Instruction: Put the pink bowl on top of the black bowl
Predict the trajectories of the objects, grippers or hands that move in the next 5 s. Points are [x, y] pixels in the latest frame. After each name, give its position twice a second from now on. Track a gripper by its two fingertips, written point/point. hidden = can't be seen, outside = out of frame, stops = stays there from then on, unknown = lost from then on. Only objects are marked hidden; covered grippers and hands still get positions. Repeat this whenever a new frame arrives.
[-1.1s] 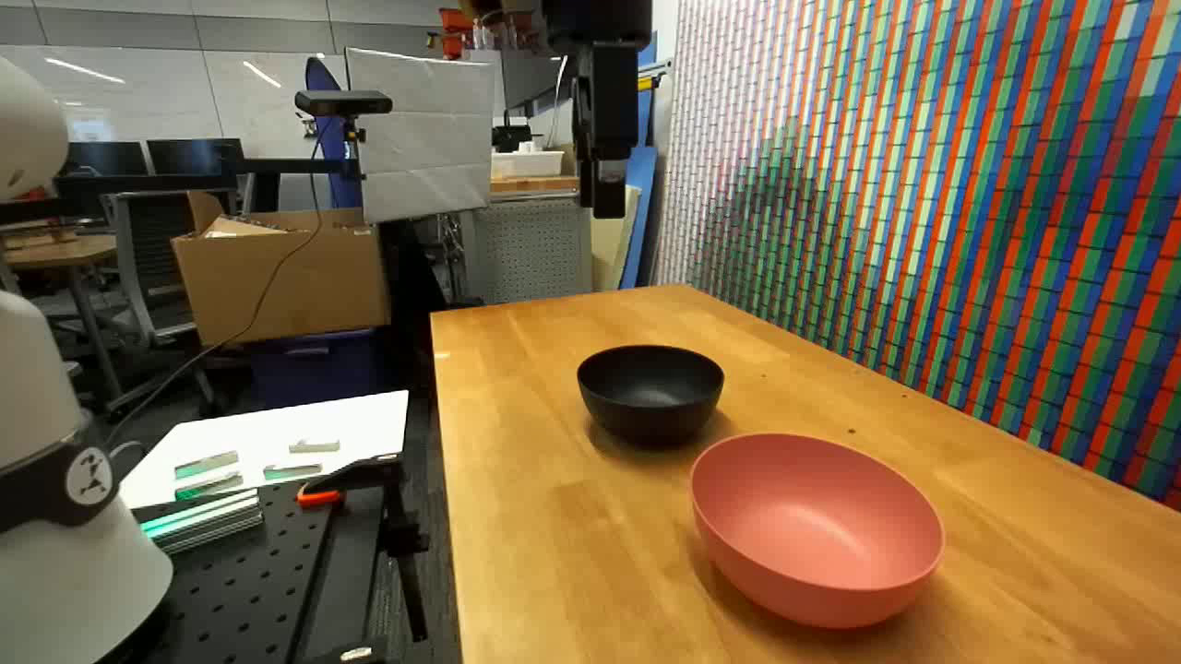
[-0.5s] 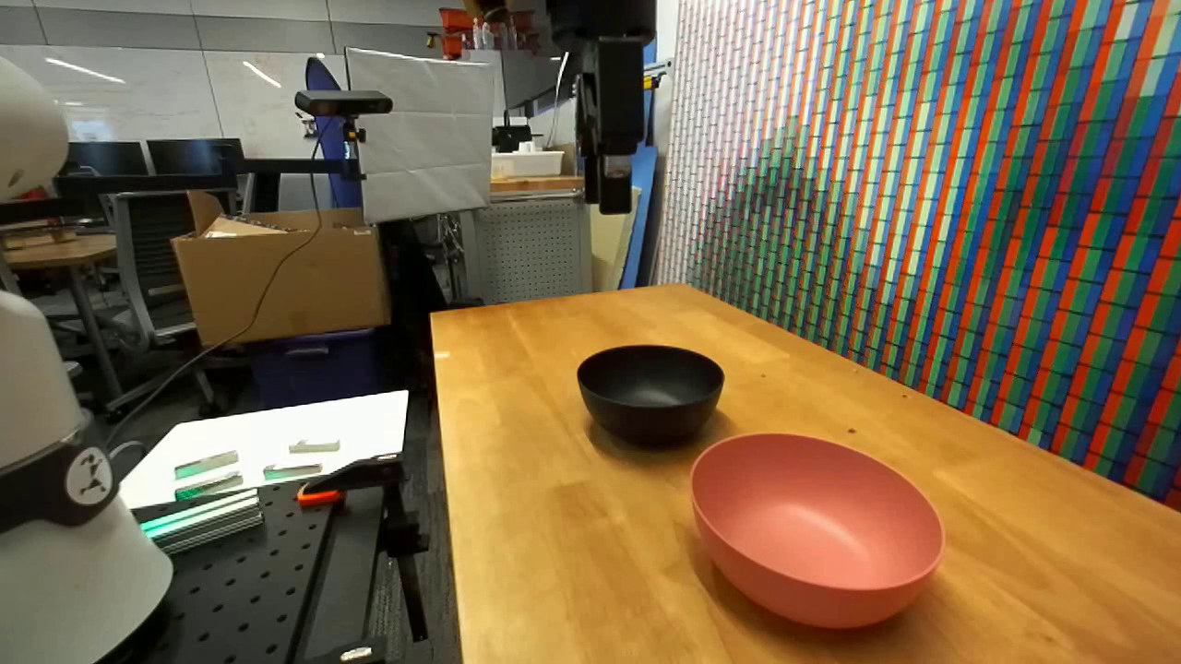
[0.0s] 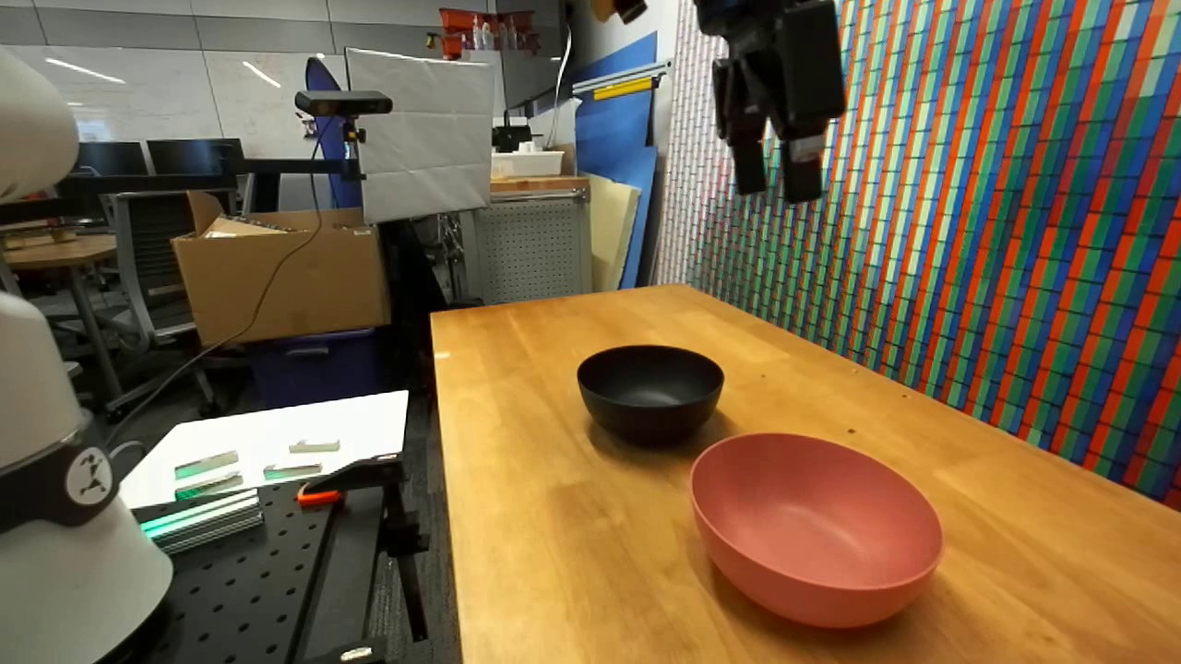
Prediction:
pink bowl: [816, 529] [816, 529] [816, 529] [816, 529] [815, 530] [821, 522] [843, 461] [788, 348] [704, 314] [670, 326] [662, 350]
gripper: [806, 202]/[755, 197] [868, 348]/[813, 321] [798, 423]/[758, 391] [791, 459]/[754, 425] [773, 481]/[758, 465] [769, 478]/[767, 476] [795, 417]/[793, 415] [748, 312]/[746, 311] [660, 289]/[658, 288] [625, 304]/[623, 304] [618, 316]/[616, 315]

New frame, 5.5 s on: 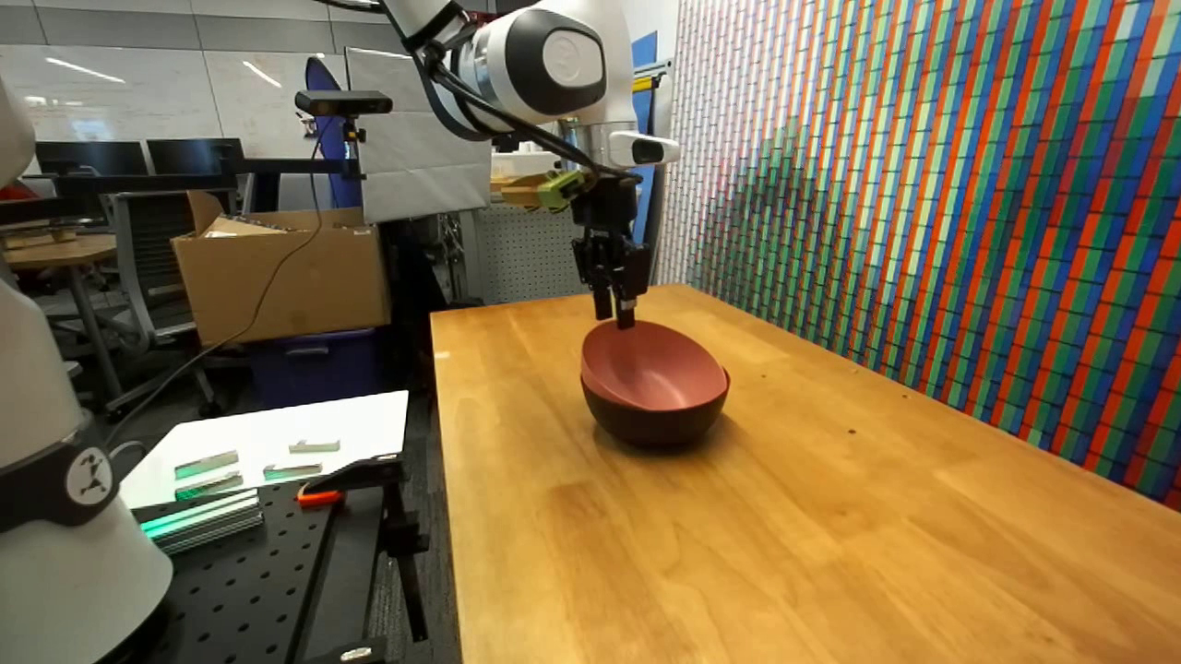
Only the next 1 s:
gripper: [626, 327]/[606, 320] [644, 325]/[607, 312] [655, 274]/[624, 254]

